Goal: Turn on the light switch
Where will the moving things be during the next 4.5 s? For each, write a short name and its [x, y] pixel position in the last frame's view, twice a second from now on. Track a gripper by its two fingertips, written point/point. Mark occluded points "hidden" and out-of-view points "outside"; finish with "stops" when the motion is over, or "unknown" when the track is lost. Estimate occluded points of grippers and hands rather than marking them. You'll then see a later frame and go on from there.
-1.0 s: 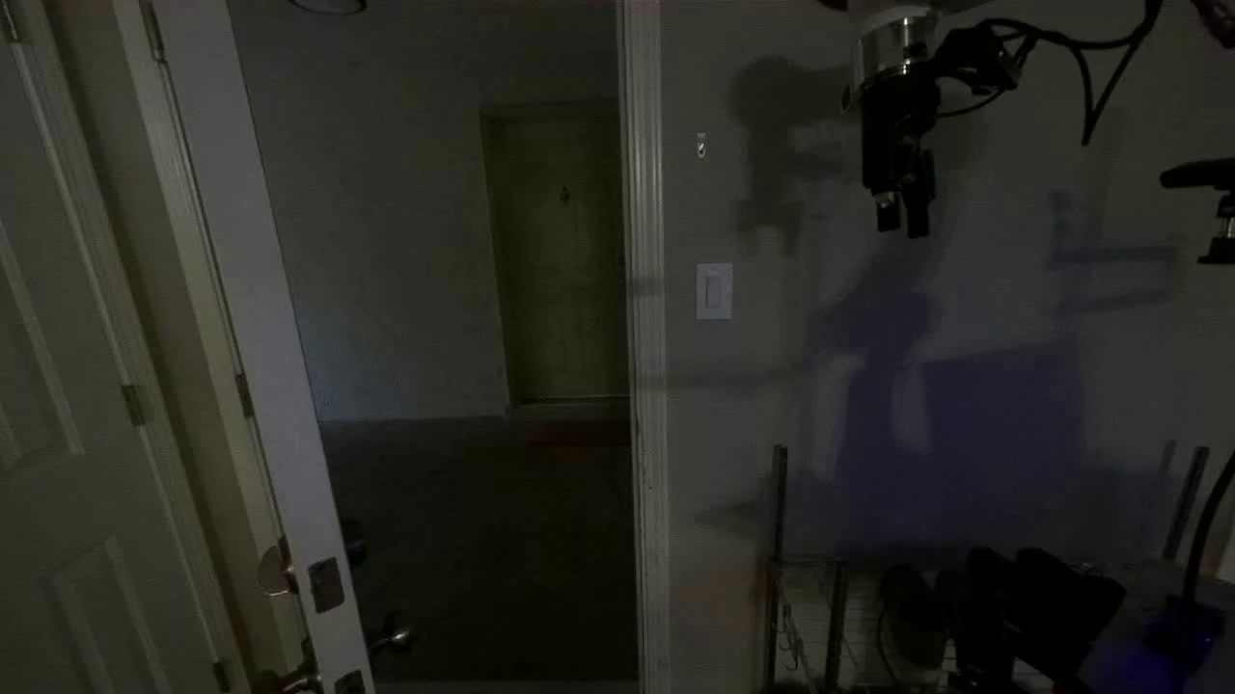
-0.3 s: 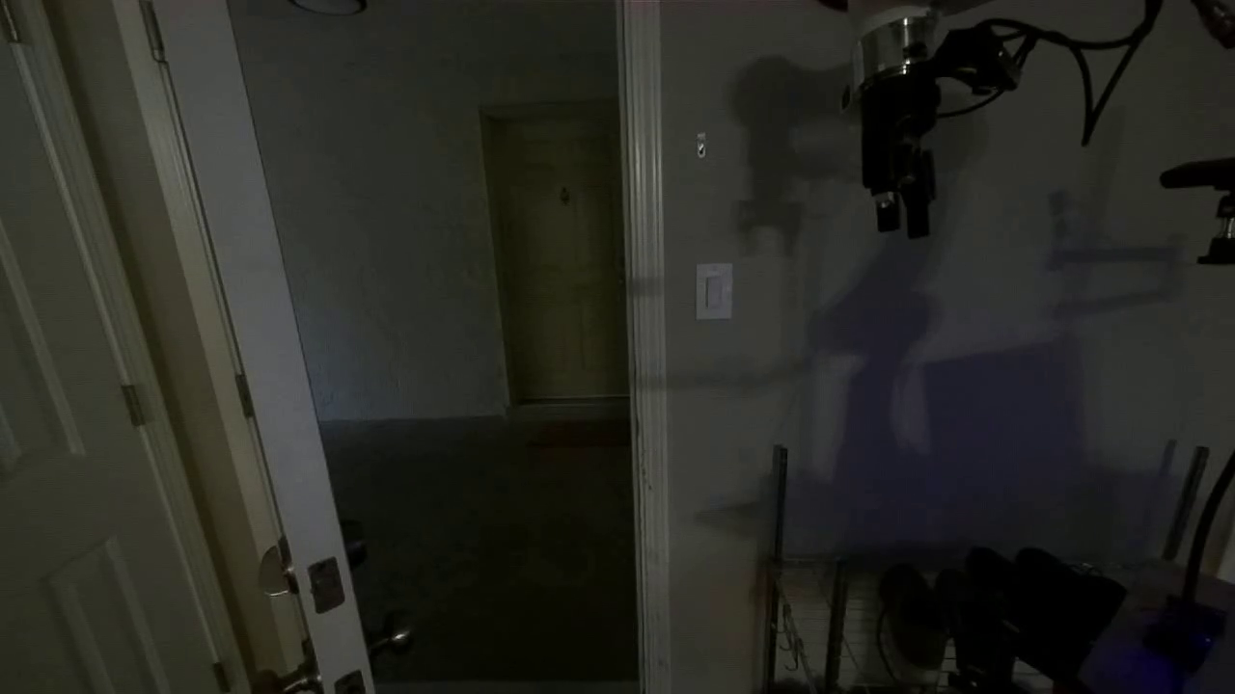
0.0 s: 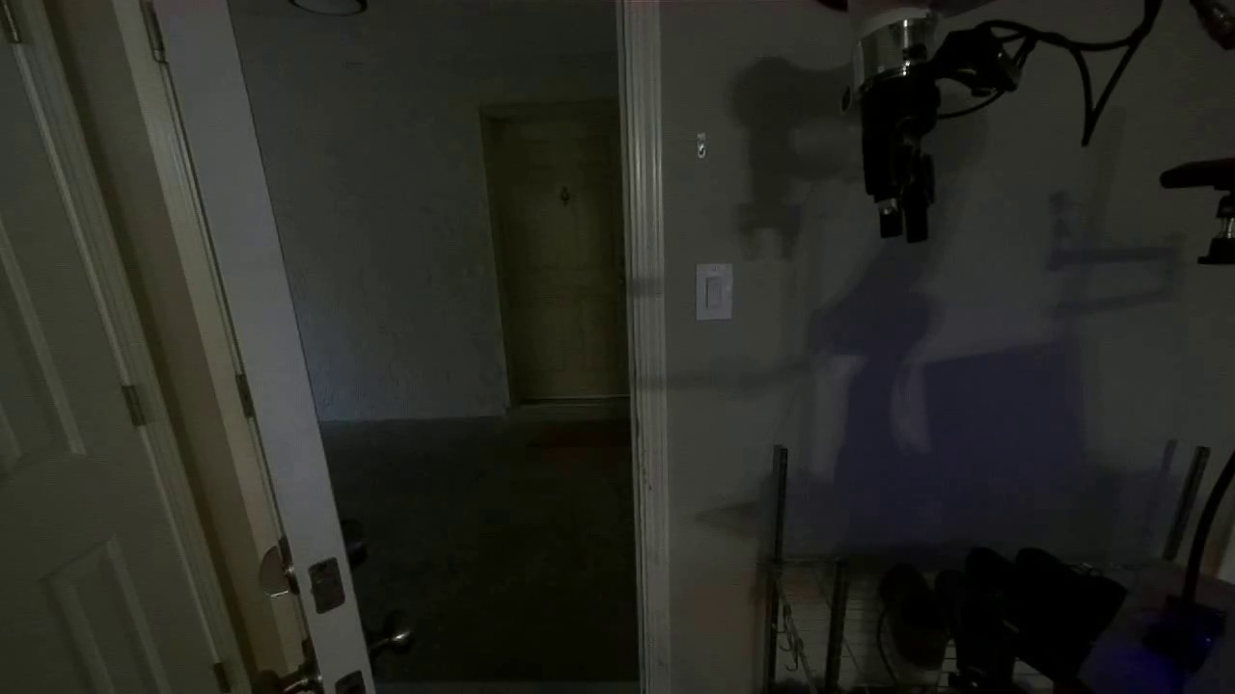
black robot gripper: [892, 235]/[917, 241] [866, 287]/[879, 289] [797, 310]/[803, 312] [768, 310]/[772, 312] [753, 308]/[757, 310] [745, 305]/[749, 307] [738, 300]/[742, 302] [728, 295]/[732, 297] [719, 290]/[722, 292] [712, 287]/[716, 289]

